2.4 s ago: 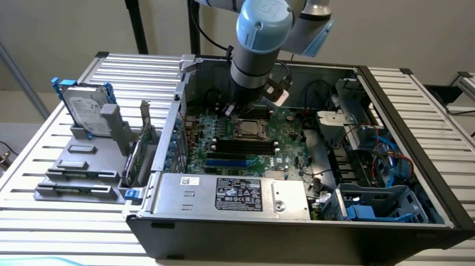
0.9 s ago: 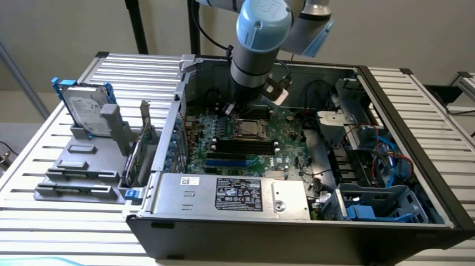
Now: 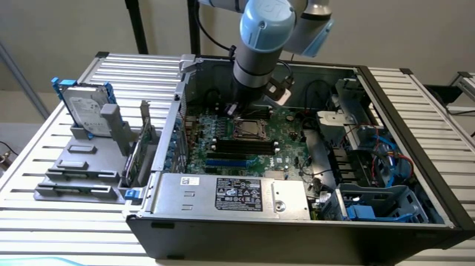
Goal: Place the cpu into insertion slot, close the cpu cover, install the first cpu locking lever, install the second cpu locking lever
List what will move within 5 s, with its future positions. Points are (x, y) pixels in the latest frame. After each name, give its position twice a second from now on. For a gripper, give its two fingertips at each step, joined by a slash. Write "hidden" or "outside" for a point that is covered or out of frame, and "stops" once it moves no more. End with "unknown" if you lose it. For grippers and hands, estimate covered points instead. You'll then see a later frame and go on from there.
gripper: (238, 116)/(238, 116) (240, 117)/(240, 117) (241, 117)/(241, 117) (241, 117)/(241, 116) (242, 117)/(242, 117) (243, 117)/(244, 117) (245, 118)/(245, 118) (246, 118)/(246, 118) stops

